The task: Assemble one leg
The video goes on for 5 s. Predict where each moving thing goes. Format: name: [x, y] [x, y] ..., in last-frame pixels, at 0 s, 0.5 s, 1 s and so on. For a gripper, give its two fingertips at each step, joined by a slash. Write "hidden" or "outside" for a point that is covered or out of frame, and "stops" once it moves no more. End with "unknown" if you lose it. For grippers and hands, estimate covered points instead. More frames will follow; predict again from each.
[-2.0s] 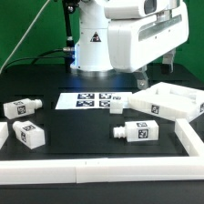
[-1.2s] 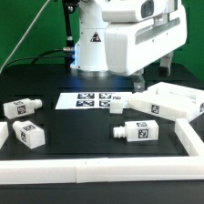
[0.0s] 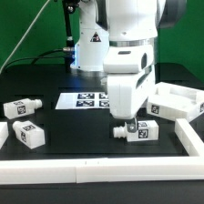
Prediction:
white table leg with tags: [138, 131] [118, 123] [98, 114] [81, 108] [70, 111] [56, 113] stops
gripper: [135, 133]/[142, 120] [134, 140]/[141, 127] [116, 130]/[120, 125] [75, 113]/[82, 109] [59, 118]/[67, 114] [49, 119]/[59, 115] [63, 111]/[82, 103] [96, 106]/[112, 98] [120, 104]/[136, 96] [151, 109]/[165, 100] [147, 117]/[162, 107]

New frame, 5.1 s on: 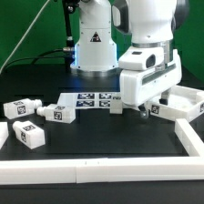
white square tabletop: [169, 101] [170, 102] [167, 97] [160, 83] [149, 82] [154, 92] [152, 98] [145, 123] [143, 132] [144, 140] [146, 141]
gripper: [149, 117]/[163, 107] [154, 114]/[158, 111] [153, 101]/[154, 100] [120, 85]/[122, 85] [118, 87]/[120, 87] [109, 94]/[111, 94] [101, 106]/[103, 105] [98, 129]/[100, 129] [90, 137]/[93, 137] [98, 145]/[101, 145] [94, 145]/[107, 144]

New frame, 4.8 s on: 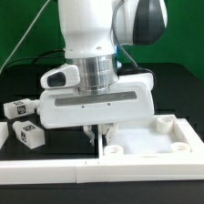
white table leg with tags: hidden hidden [116, 104] [116, 104] [116, 104] [116, 104] [116, 104] [116, 104] [118, 101] [120, 99] [133, 85]
gripper: [98, 146]/[101, 146] [89, 124]/[119, 121] [98, 106]/[132, 103] [104, 95]/[135, 93] [101, 95]/[131, 94] [100, 97]/[128, 98] [105, 98]/[132, 99] [106, 100]/[132, 101] [106, 102]/[132, 103] [114, 100]/[125, 101] [124, 79]/[137, 79]

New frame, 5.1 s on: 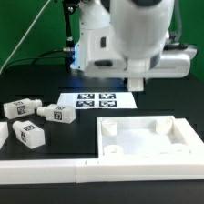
white table leg with tags: [135, 81] [140, 78] [150, 76] [157, 81] [168, 87] [179, 95] [190, 104] [186, 108] [184, 115] [184, 120] [183, 124]
gripper: [129, 81]/[142, 81] [133, 79]/[147, 78] [142, 77]/[157, 76] [154, 84]/[171, 82] [160, 86]/[177, 84] [180, 103]/[197, 100] [180, 105]/[198, 103] [176, 109]/[193, 107] [175, 116]/[192, 114] [174, 122]/[190, 120] [173, 129]/[189, 127]

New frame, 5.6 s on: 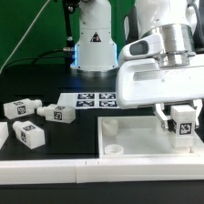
gripper: [173, 130]/[190, 128] [166, 126]/[202, 122] [164, 123]/[202, 117] [172, 126]/[196, 123] [174, 126]/[192, 126] [175, 124]/[188, 130] [167, 122]/[200, 129] [166, 126]/outside [165, 131]/[197, 123] [174, 128]/[190, 126] [172, 127]/[191, 128]

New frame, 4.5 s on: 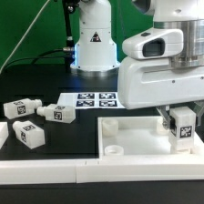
gripper: [174, 128]/[190, 126] [172, 127]/[191, 128] [178, 126]/[191, 130] [172, 124]/outside [169, 125]/outside [170, 130]/[202, 124] [177, 128]/[194, 127] [174, 128]/[191, 130] [176, 126]/[187, 131] [166, 126]/[201, 130] [163, 128]/[202, 127]

